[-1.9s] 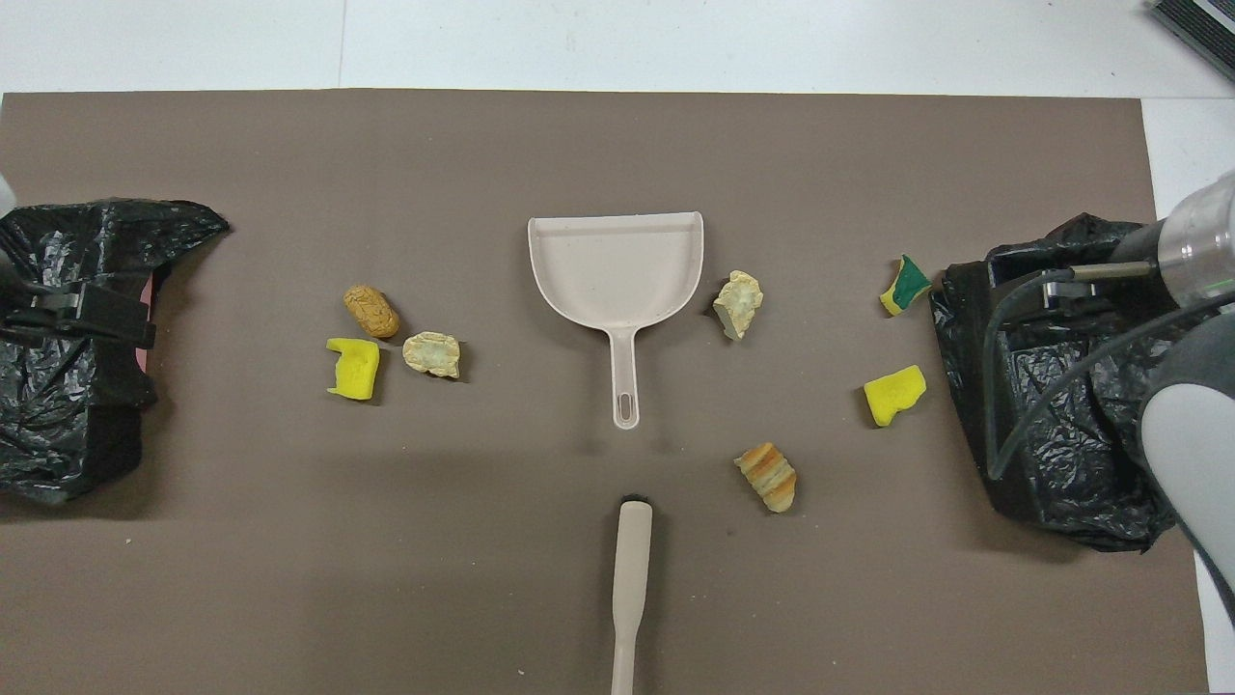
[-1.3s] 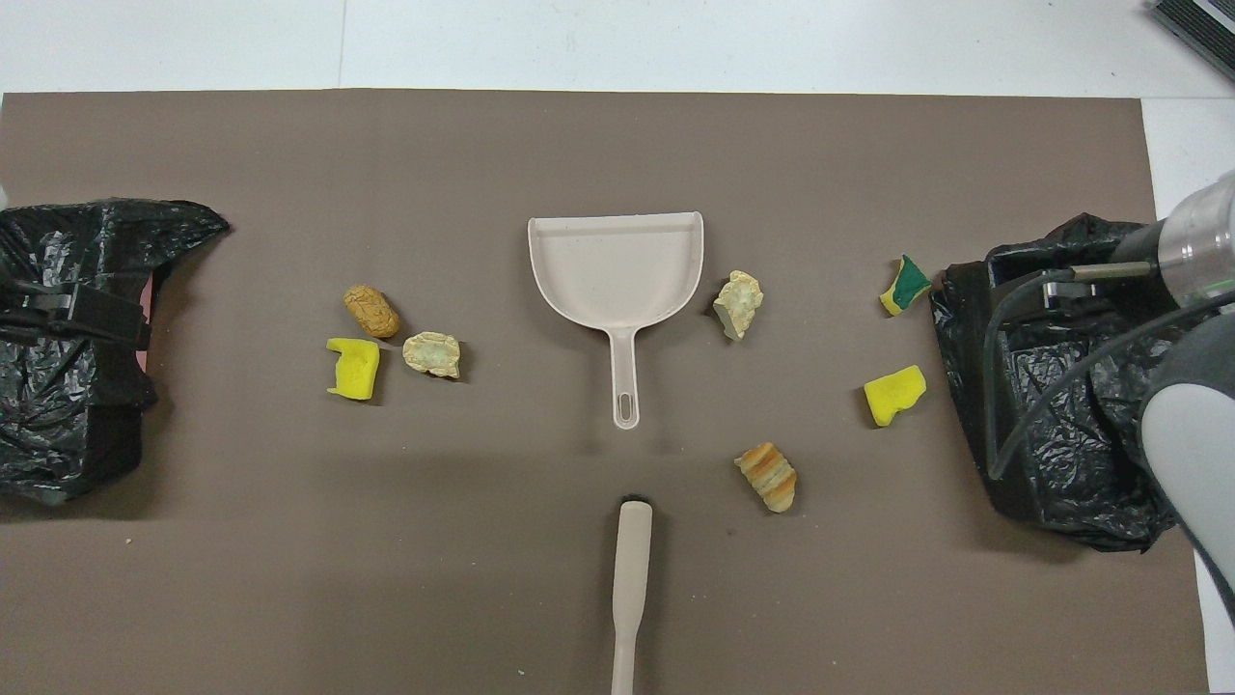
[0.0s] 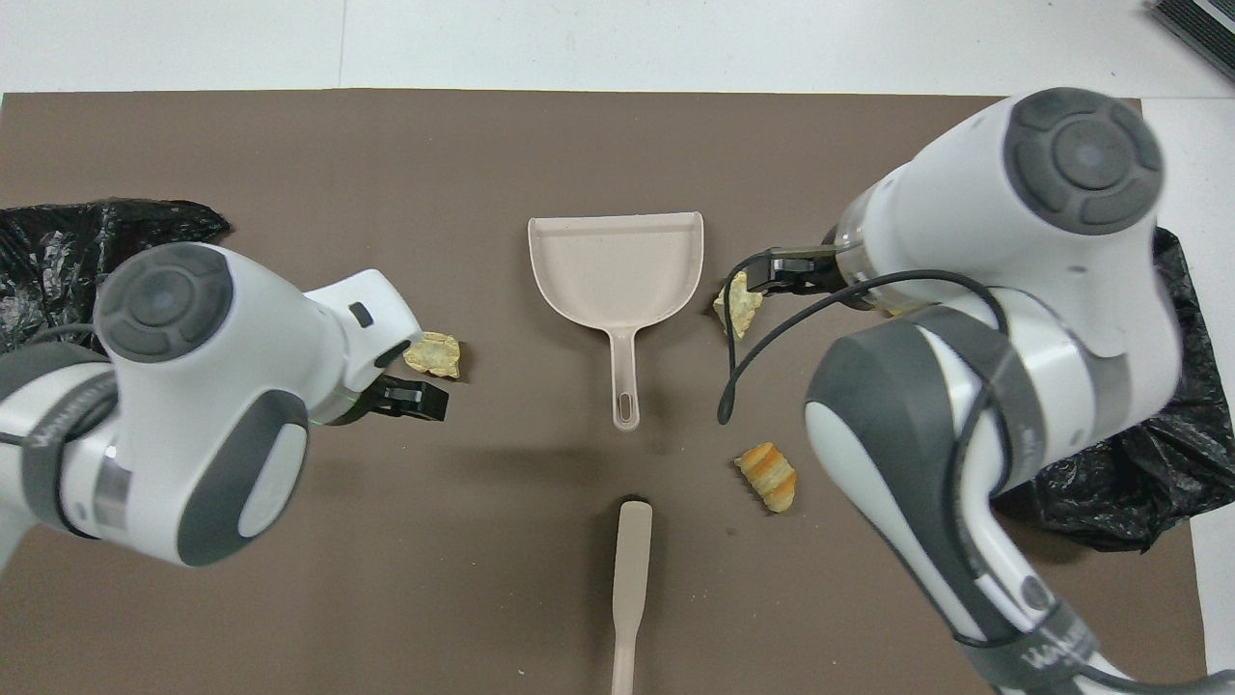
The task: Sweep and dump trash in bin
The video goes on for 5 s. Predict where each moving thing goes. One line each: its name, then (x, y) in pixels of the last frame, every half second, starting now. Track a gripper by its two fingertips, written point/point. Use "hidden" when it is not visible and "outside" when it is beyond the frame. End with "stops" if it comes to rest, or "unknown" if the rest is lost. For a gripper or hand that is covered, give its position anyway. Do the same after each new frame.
beige dustpan: (617, 282) (617, 282) (617, 282) (616, 279) (608, 270) (612, 240) (635, 224) (652, 277) (640, 324) (606, 348) (584, 359)
beige hand brush: (629, 602) (629, 602) (629, 602) (629, 602) (629, 602) (623, 602) (585, 570) (493, 488) (356, 418) (302, 381) (300, 367)
robot's left gripper: (427, 407)/(345, 395) (550, 507)/(476, 492) (642, 621)/(565, 607) (652, 668)/(577, 654) (645, 664)/(577, 655) (633, 661)/(586, 656) (602, 633)/(582, 633) (520, 527)/(499, 534) (382, 449)/(361, 459) (274, 412)/(253, 419) (304, 403)/(284, 404)
robot's right gripper: (857, 286)/(767, 286) (726, 319)/(646, 318) (662, 345)/(589, 347) (656, 367)/(592, 371) (631, 383)/(607, 384) (633, 351)/(609, 358) (748, 291)/(728, 308) (777, 313)/(768, 337) (775, 312)/(775, 337) (703, 326)/(705, 350) (697, 328)/(700, 352)

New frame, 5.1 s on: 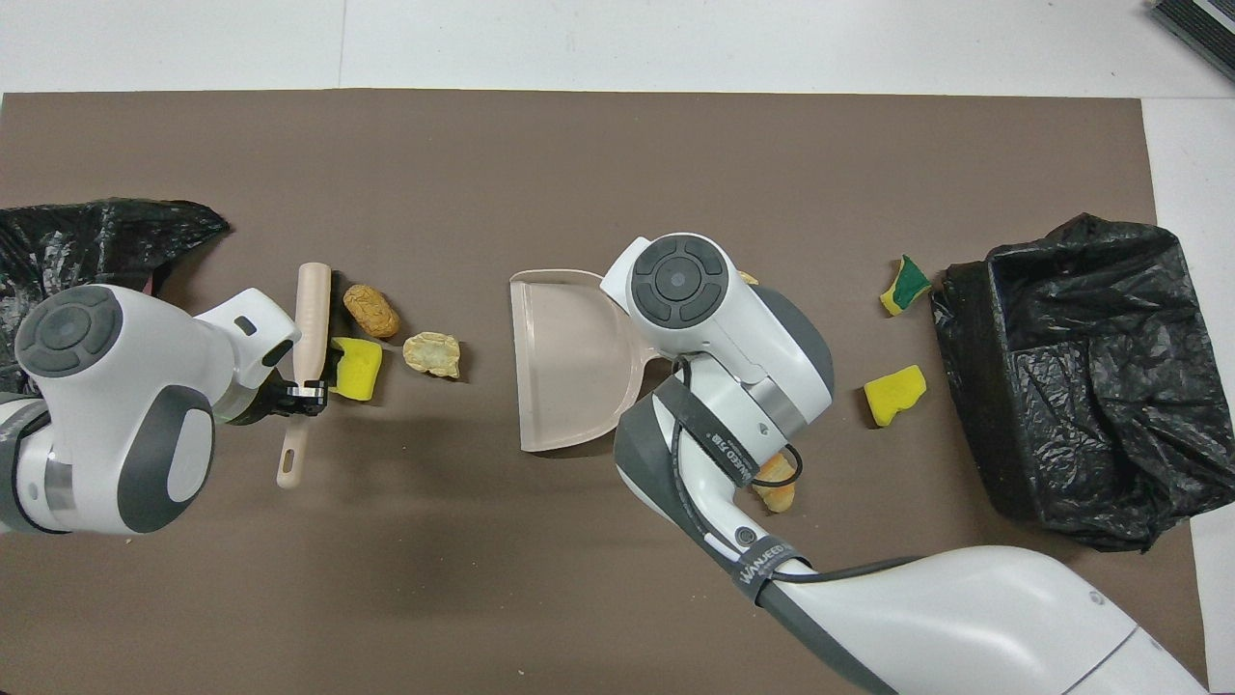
beige dustpan: (583, 359) (583, 359) (583, 359) (583, 358) (600, 336) (673, 294) (839, 280) (1056, 290) (1154, 335) (1145, 363) (1169, 384)
beige hand brush: (305, 367) (387, 382) (485, 411) (502, 401) (463, 423) (494, 497) (536, 533) (550, 539) stops
brown potato-like nugget: (370, 311) (432, 320) (527, 338) (576, 346) (593, 325) (666, 285) (831, 270) (1041, 280) (1141, 326) (1105, 357) (1041, 387)
notched yellow sponge piece: (355, 369) (425, 392) (516, 412) (556, 421) (567, 400) (638, 363) (805, 355) (1021, 370) (1129, 416) (1094, 439) (1056, 464)
pale bread piece with orange crust: (432, 353) (466, 367) (548, 392) (592, 402) (608, 382) (681, 347) (843, 337) (1048, 349) (1158, 393) (1136, 418) (1089, 446)
robot's left gripper: (313, 404)/(293, 404) (387, 417)/(367, 416) (499, 451)/(479, 451) (534, 448)/(514, 450) (455, 442)/(435, 447) (507, 546)/(486, 550) (573, 578)/(545, 585) (543, 481)/(472, 499) (407, 370)/(329, 380) (278, 309)/(192, 309) (234, 310)/(138, 304)
robot's right gripper: (696, 330)/(699, 353) (696, 331)/(699, 354) (696, 331)/(699, 354) (696, 330)/(699, 354) (698, 322)/(701, 346) (785, 273)/(786, 298) (980, 233)/(981, 261) (1222, 260)/(1224, 289) outside outside outside

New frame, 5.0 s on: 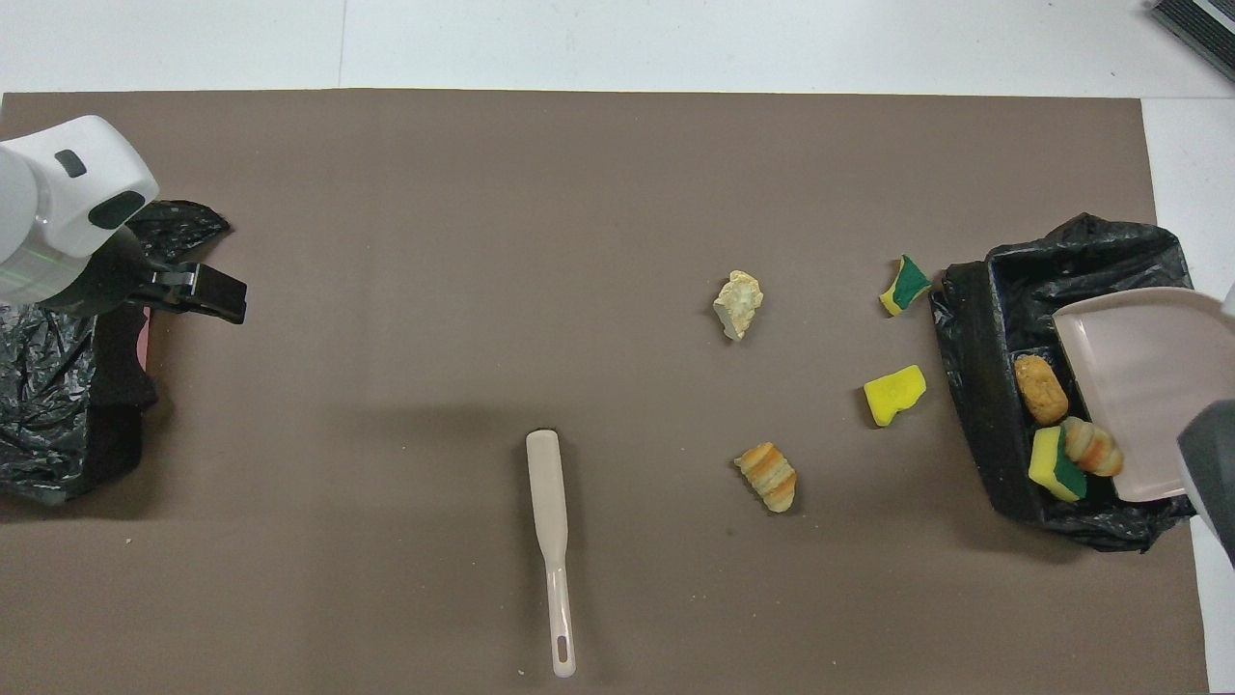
beige dustpan: (1165, 386) (1180, 364) (1078, 313) (867, 240) (717, 160) (622, 187) (563, 219) (556, 229) stops
robot's left gripper: (234, 310)/(138, 304) (235, 310)/(139, 304) (201, 311)/(104, 308) (173, 311)/(68, 308) (159, 311)/(53, 309) stops
robot's right gripper: outside outside outside (1005, 306)/(986, 332) (798, 268)/(772, 282) (620, 290)/(595, 293) (570, 325)/(545, 325) (567, 328)/(544, 328) (573, 327)/(523, 327) (597, 397)/(513, 400) (590, 537)/(510, 541)

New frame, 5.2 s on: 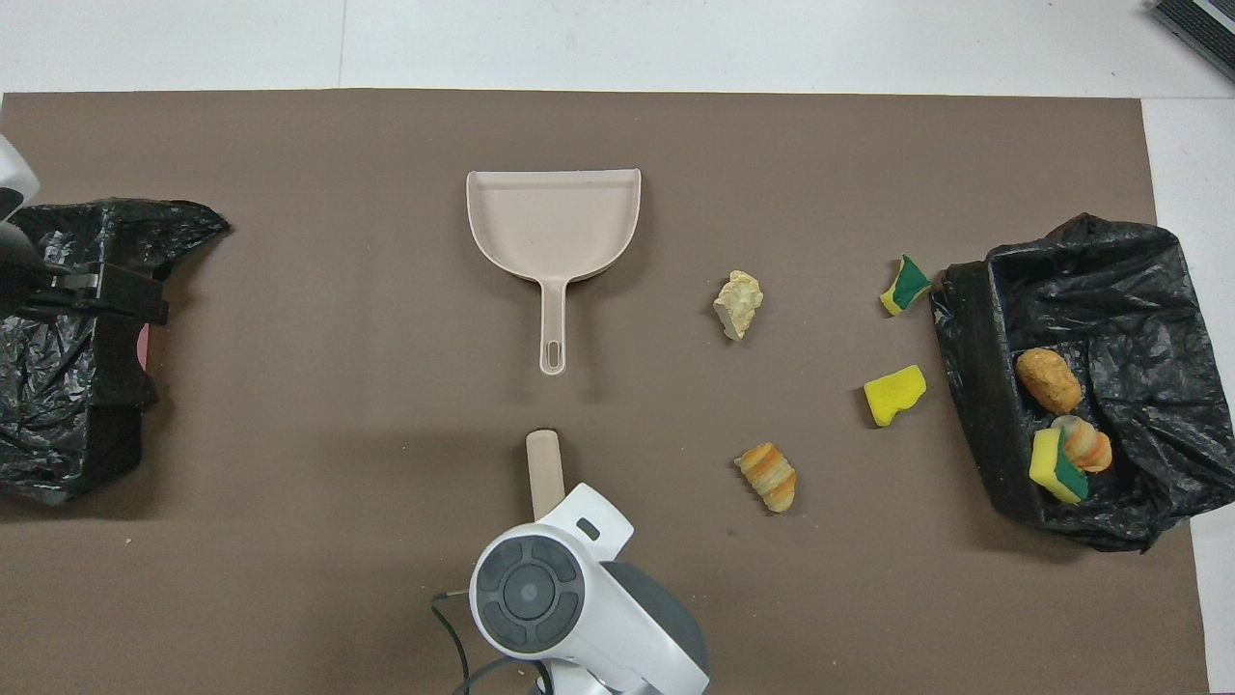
beige dustpan: (554, 237) (554, 237) (554, 237) (554, 237) (554, 237) (554, 237) (554, 237) (554, 237) (554, 237) (574, 234) (536, 219)
beige hand brush: (552, 541) (552, 541) (552, 541) (571, 533) (709, 510) (863, 449) (917, 442) (894, 451) (804, 394) (777, 349) (794, 393)
yellow sponge piece: (893, 394) (893, 394) (893, 394) (893, 394) (893, 394) (893, 394) (893, 394) (884, 401) (778, 352) (739, 311) (757, 338)
robot's left gripper: (155, 310)/(49, 309) (155, 310)/(49, 309) (155, 310)/(49, 309) (155, 310)/(49, 309) (157, 310)/(52, 308) (274, 291)/(177, 276) (432, 307)/(353, 283) (538, 316)/(467, 300) (603, 323)/(535, 314) (569, 312)/(544, 309) (524, 296)/(500, 291)
robot's right gripper: (592, 576)/(516, 582) (596, 605)/(524, 612) (584, 604)/(537, 608) (587, 602)/(566, 604) (714, 591)/(690, 587) (854, 513)/(833, 503) (919, 501)/(898, 493) (902, 516)/(881, 510) (813, 459)/(792, 455) (773, 413)/(752, 409) (811, 473)/(789, 467)

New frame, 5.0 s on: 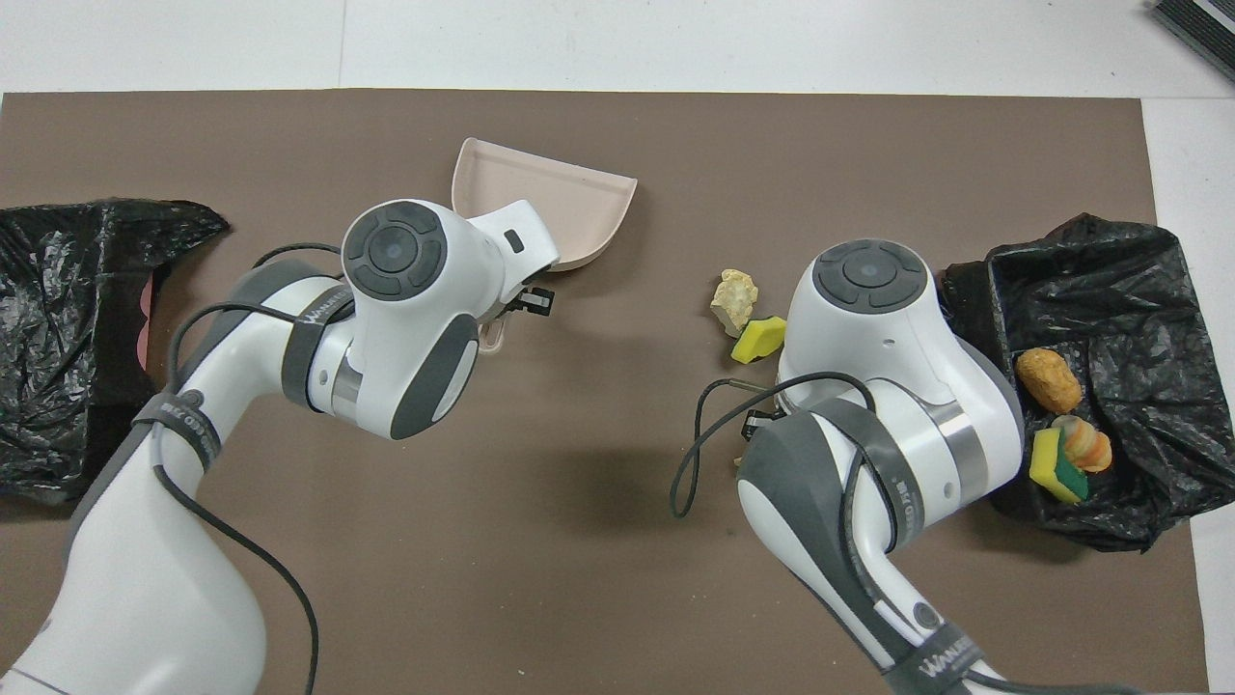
beige dustpan: (535, 218) (504, 241) (510, 272) (540, 323) (572, 347) (583, 349) (593, 349) (602, 353) (603, 352) (573, 327) (533, 310)
beige hand brush: (795, 396) (785, 474) (765, 523) (760, 476) (763, 403) (780, 374) (805, 363) (786, 372) (704, 392) (761, 355) (901, 314)
pale crumbly bread chunk: (733, 301) (733, 301) (733, 301) (733, 300) (729, 297) (726, 293) (726, 293) (712, 295) (601, 305) (572, 282) (537, 266)
yellow sponge piece: (758, 340) (758, 344) (758, 344) (757, 341) (743, 337) (731, 335) (734, 334) (716, 335) (587, 343) (558, 319) (522, 299)
striped croissant piece: hidden hidden hidden (755, 429) (748, 377) (747, 372) (753, 371) (732, 375) (603, 391) (573, 367) (533, 350)
robot's left gripper: (519, 296)/(495, 290) (444, 305)/(426, 288) (411, 293)/(407, 269) (441, 333)/(443, 309) (476, 355)/(477, 331) (482, 367)/(479, 343) (491, 375)/(487, 351) (509, 381)/(505, 356) (508, 378)/(504, 354) (474, 348)/(471, 324) (435, 324)/(434, 299)
robot's right gripper: (812, 476)/(790, 470) (776, 553)/(758, 538) (714, 571)/(701, 553) (714, 525)/(698, 510) (738, 465)/(718, 457) (786, 444)/(764, 443) (854, 421)/(833, 423) (799, 432)/(780, 437) (731, 452)/(713, 459) (798, 414)/(778, 420) (919, 375)/(896, 376)

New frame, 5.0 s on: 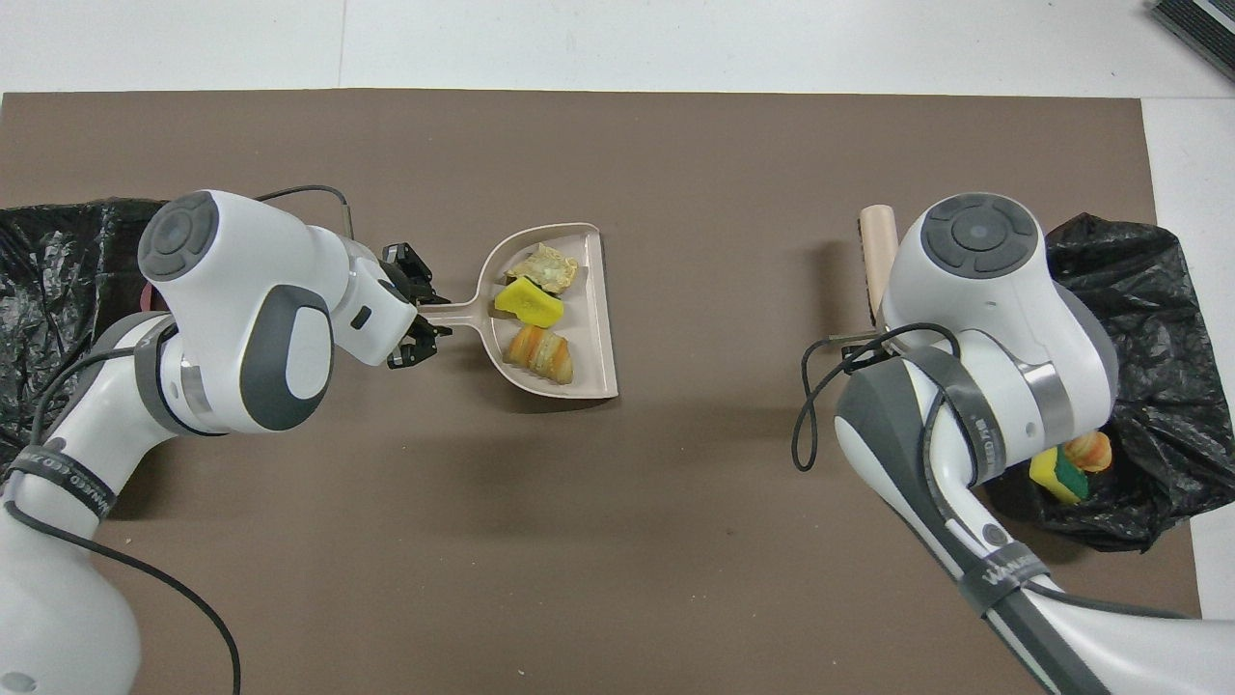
beige dustpan: (538, 313) (517, 310) (500, 311) (495, 315) (491, 318) (489, 320) (488, 320) (486, 320) (477, 317) (473, 321) (490, 340)
beige hand brush: (890, 317) (916, 320) (926, 328) (817, 353) (703, 383) (610, 407) (572, 416) (594, 412) (661, 397) (642, 411) (580, 404)
pale crumbly bread chunk: (542, 268) (519, 265) (502, 266) (497, 270) (493, 273) (491, 276) (490, 277) (490, 278) (479, 273) (480, 280) (502, 294)
yellow sponge piece: (529, 301) (504, 299) (486, 301) (483, 304) (480, 306) (477, 308) (474, 309) (471, 309) (460, 306) (457, 310) (478, 328)
striped croissant piece: (538, 353) (515, 349) (496, 351) (492, 355) (489, 358) (487, 359) (483, 359) (481, 359) (469, 356) (464, 361) (482, 380)
green and yellow sponge wedge: hidden (902, 288) (901, 290) (787, 313) (657, 344) (551, 378) (538, 381) (571, 369) (580, 367) (581, 367) (542, 351)
robot's left gripper: (440, 326)/(438, 301) (426, 325)/(425, 301) (393, 325)/(393, 301) (389, 330)/(388, 306) (387, 332)/(386, 308) (384, 336)/(383, 312) (381, 338)/(379, 313) (379, 340)/(378, 310) (364, 334)/(362, 311) (356, 332)/(355, 309) (382, 347)/(383, 323)
robot's right gripper: (912, 376)/(890, 378) (947, 371)/(924, 370) (947, 385)/(925, 384) (815, 417)/(795, 418) (723, 442)/(703, 442) (625, 480)/(605, 482) (570, 475)/(549, 474) (602, 485)/(580, 484) (671, 459)/(650, 459) (669, 480)/(649, 481) (575, 477)/(555, 475)

